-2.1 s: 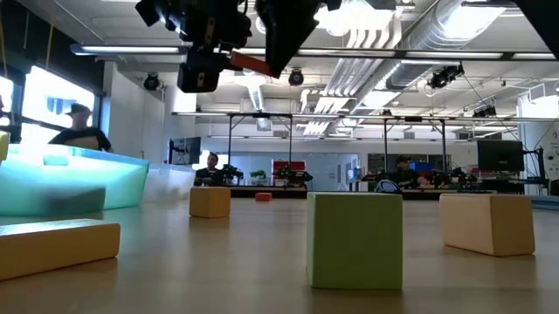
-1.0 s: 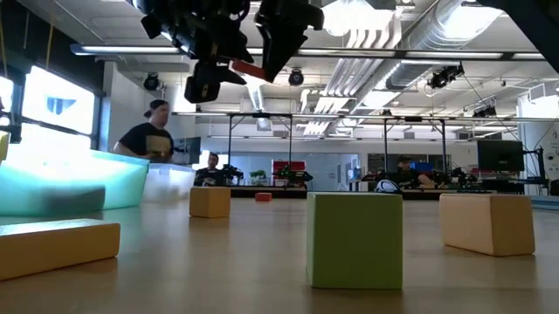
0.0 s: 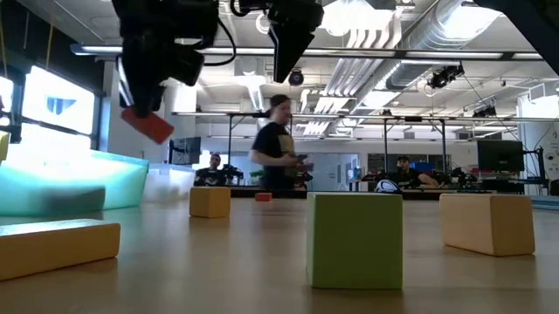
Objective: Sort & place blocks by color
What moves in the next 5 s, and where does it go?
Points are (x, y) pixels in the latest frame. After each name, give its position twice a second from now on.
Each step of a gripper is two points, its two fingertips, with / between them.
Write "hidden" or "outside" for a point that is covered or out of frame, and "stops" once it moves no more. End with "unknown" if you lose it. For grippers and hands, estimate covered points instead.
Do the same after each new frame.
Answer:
flat red block: (147, 125) (90, 126) (60, 140) hidden hidden hidden hidden hidden hidden hidden hidden
orange cube: (210, 202) (210, 202) (210, 202) (210, 202) (210, 202) (210, 202) (210, 202) (210, 202) (210, 202) (211, 202) (208, 176)
robot's left gripper: (141, 121)/(141, 118) (84, 115)/(82, 114) (49, 150)/(43, 148) (66, 148)/(59, 145) (110, 90)/(107, 81) (96, 40)/(95, 22) (95, 33)/(95, 16) stops
robot's right gripper: (280, 83)/(278, 82) (288, 79)/(290, 85) (302, 70)/(305, 77) (302, 57)/(305, 65) (262, 40)/(269, 54) (219, 47)/(232, 62) (204, 106)/(221, 117) (199, 152)/(221, 159) (203, 186)/(225, 189) (209, 208)/(228, 208) (212, 200)/(224, 202)

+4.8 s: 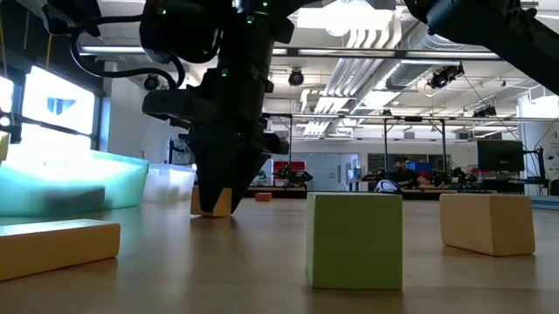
orange cube: (211, 201) (204, 138) (220, 82) (240, 70) (242, 50) (226, 17) (220, 5) (218, 1) hidden hidden hidden
robot's left gripper: (98, 36)/(98, 19) (101, 38)/(100, 23) (112, 56)/(114, 40) (134, 60)/(137, 44) (179, 31)/(182, 11) (183, 30)/(191, 8) (194, 17)/(192, 1) outside outside outside outside
robot's right gripper: (212, 210)/(224, 211) (205, 145)/(216, 150) (222, 87)/(228, 93) (244, 73)/(247, 79) (247, 52)/(245, 61) (229, 20)/(226, 31) outside/(216, 4) outside outside outside outside

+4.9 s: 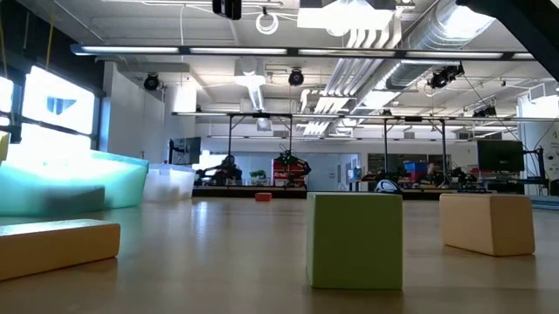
robot's left gripper: outside outside outside outside outside outside outside outside outside outside (51, 38)/(1, 5)
robot's right gripper: outside outside outside outside (197, 18)/(216, 47) (229, 41)/(251, 63) (236, 34)/(256, 58) (239, 33)/(257, 57) (247, 35)/(264, 59) (287, 44)/(303, 64) (331, 63)/(342, 74)

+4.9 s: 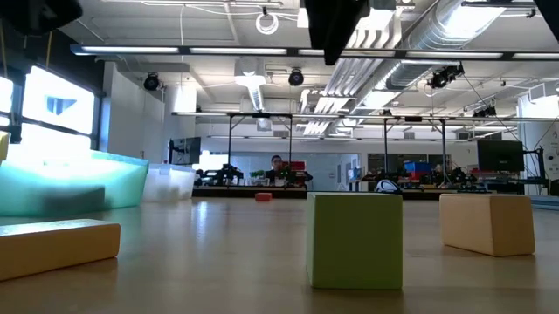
robot's left gripper: (20, 34)/outside (115, 59)/(88, 47) (149, 80)/(130, 78) (159, 91)/(145, 92) (161, 96)/(151, 97) (162, 99)/(154, 99) (163, 100)/(155, 100) (164, 99)/(156, 99) (182, 88)/(177, 86) (221, 46)/(217, 33) (236, 22)/(230, 14)
robot's right gripper: (318, 52)/(330, 65) (400, 124)/(407, 119) (399, 120)/(412, 114) (476, 99)/(497, 93) (550, 111)/outside outside outside outside outside (435, 146)/(444, 152) (314, 48)/(316, 62)

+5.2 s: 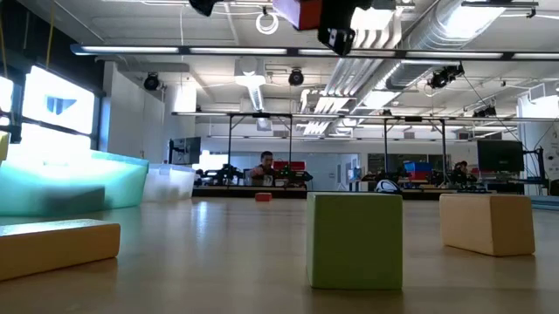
red arch block: (297, 9) hidden hidden hidden hidden hidden hidden (253, 25) (172, 91) (115, 112) hidden
robot's left gripper: outside outside outside outside outside outside outside (249, 32)/(240, 24) (172, 89)/(162, 85) (91, 109)/(78, 105) (98, 114)/(78, 111)
robot's right gripper: (300, 5)/(298, 22) outside outside outside outside outside outside outside/(268, 11) outside/(271, 22) (292, 51)/(303, 81) (312, 43)/(338, 74)

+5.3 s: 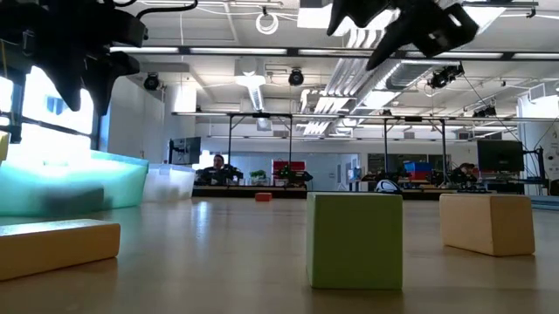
orange cube: (486, 224) (486, 224) (486, 224) (496, 222) (329, 155) (216, 66) (151, 1) hidden hidden hidden hidden
robot's left gripper: (102, 115)/(79, 111) (106, 114)/(84, 111) (114, 113)/(93, 109) (113, 113)/(92, 109) (100, 112)/(77, 102) (89, 86)/(64, 68) (115, 35)/(84, 10) outside outside outside (191, 3)/outside
robot's right gripper: (332, 38)/(366, 69) (416, 75)/(467, 104) (444, 169)/(501, 186) (487, 242)/(527, 247) (316, 178)/(346, 196) (158, 37)/(172, 63) outside outside outside outside outside

